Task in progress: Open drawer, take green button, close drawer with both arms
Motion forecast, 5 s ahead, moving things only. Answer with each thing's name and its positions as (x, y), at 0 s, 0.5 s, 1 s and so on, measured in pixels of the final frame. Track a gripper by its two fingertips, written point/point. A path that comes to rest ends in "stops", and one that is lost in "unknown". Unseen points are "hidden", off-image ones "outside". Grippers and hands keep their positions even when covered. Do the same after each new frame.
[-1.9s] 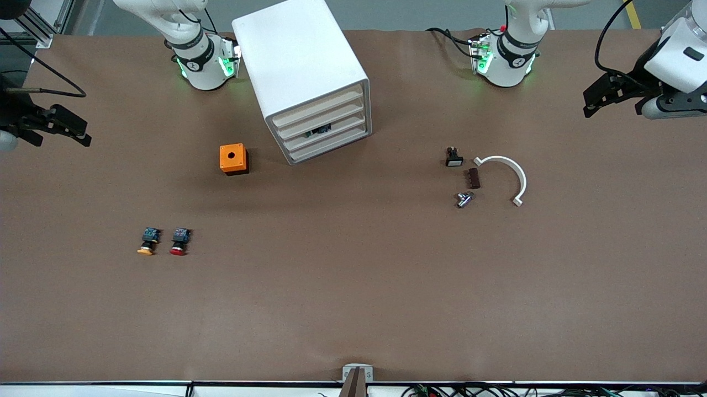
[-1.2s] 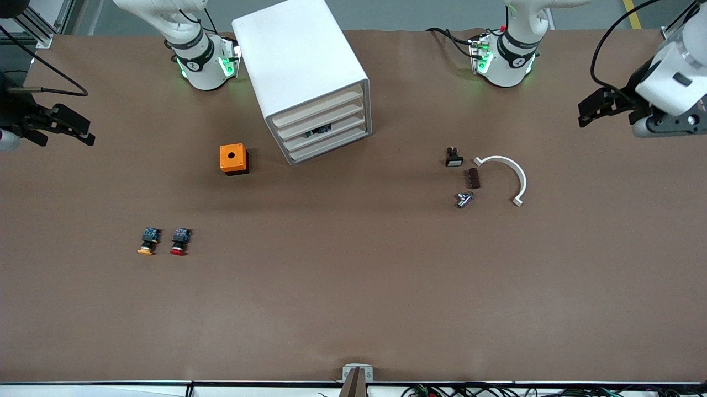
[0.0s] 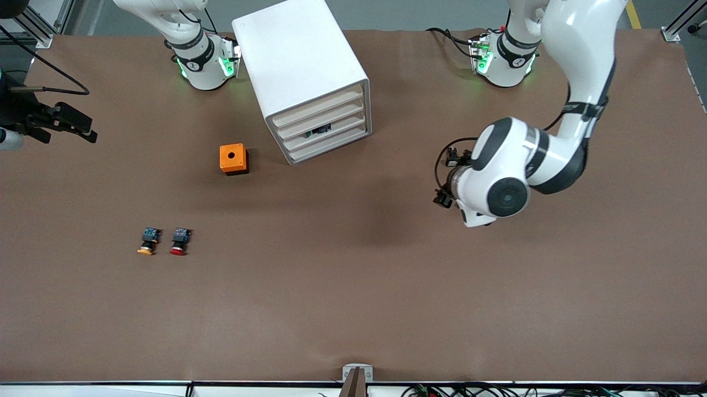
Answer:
white drawer: (309, 104) (309, 104) (309, 104) (309, 104) (309, 104) (309, 104) (322, 130) (330, 147) (333, 153) stops
green push button: (318, 130) (318, 130) (318, 130) (318, 130) (318, 130) (318, 130) (330, 156) (337, 174) (338, 182) stops
robot's left gripper: (437, 189)/(453, 161) (393, 171)/(396, 143) (365, 151)/(362, 136) (348, 136)/(345, 124) (343, 128)/(339, 118) (336, 123)/(336, 121) (347, 150)/(347, 148) (361, 172)/(360, 170) (362, 190)/(359, 173) (382, 211)/(379, 185) (390, 221)/(390, 191)
robot's right gripper: (52, 140)/(95, 139) (52, 139)/(95, 139) (50, 138)/(93, 137) (61, 150)/(102, 150) (69, 178)/(108, 180) (121, 169)/(154, 186) (207, 163)/(231, 187) (283, 160)/(302, 186) (314, 162)/(330, 187) (327, 162)/(341, 187) (330, 166)/(344, 190)

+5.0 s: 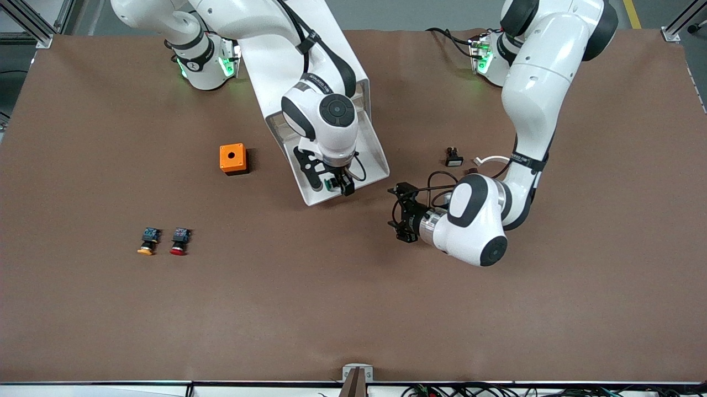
white drawer: (333, 153) (333, 153) (333, 153) (333, 153) (333, 153) (322, 131) (310, 105) stops
green push button: (338, 182) (338, 183) (322, 185) (265, 191) (203, 203) (187, 223) (203, 230) (215, 231) (223, 233) stops
robot's left gripper: (390, 220)/(389, 191) (397, 223)/(402, 190) (390, 222)/(408, 195) (376, 228)/(399, 208) (348, 215)/(373, 200) (332, 184)/(355, 169) (315, 158)/(336, 141) (317, 161)/(336, 142) (369, 218)/(390, 196) (446, 231)/(470, 207) (531, 219)/(562, 195)
robot's right gripper: (330, 166)/(343, 190) (334, 175)/(341, 187) (328, 176)/(335, 188) (266, 183)/(278, 194) (193, 198)/(208, 205) (176, 218)/(191, 222) (197, 229)/(210, 230) (209, 231)/(222, 232) (213, 234)/(226, 235) (204, 236)/(230, 237) (172, 225)/(204, 226)

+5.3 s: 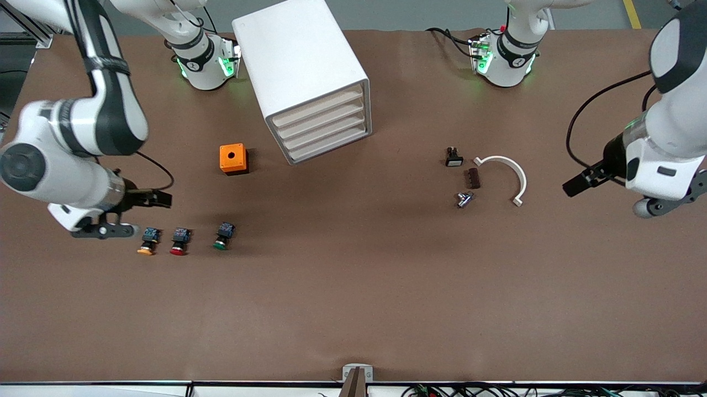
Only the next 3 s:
robot's left gripper: (569, 190)/(605, 170) (581, 150)/(625, 139) (574, 114)/(620, 108) (575, 116)/(620, 110) (573, 117)/(618, 111) (573, 117)/(618, 111) (588, 120)/(635, 116)
robot's right gripper: (130, 203)/(165, 203) (81, 171)/(120, 170) (63, 163)/(105, 162) (49, 161)/(92, 161) (39, 153)/(84, 153) (44, 142)/(87, 142) (45, 141)/(88, 143)

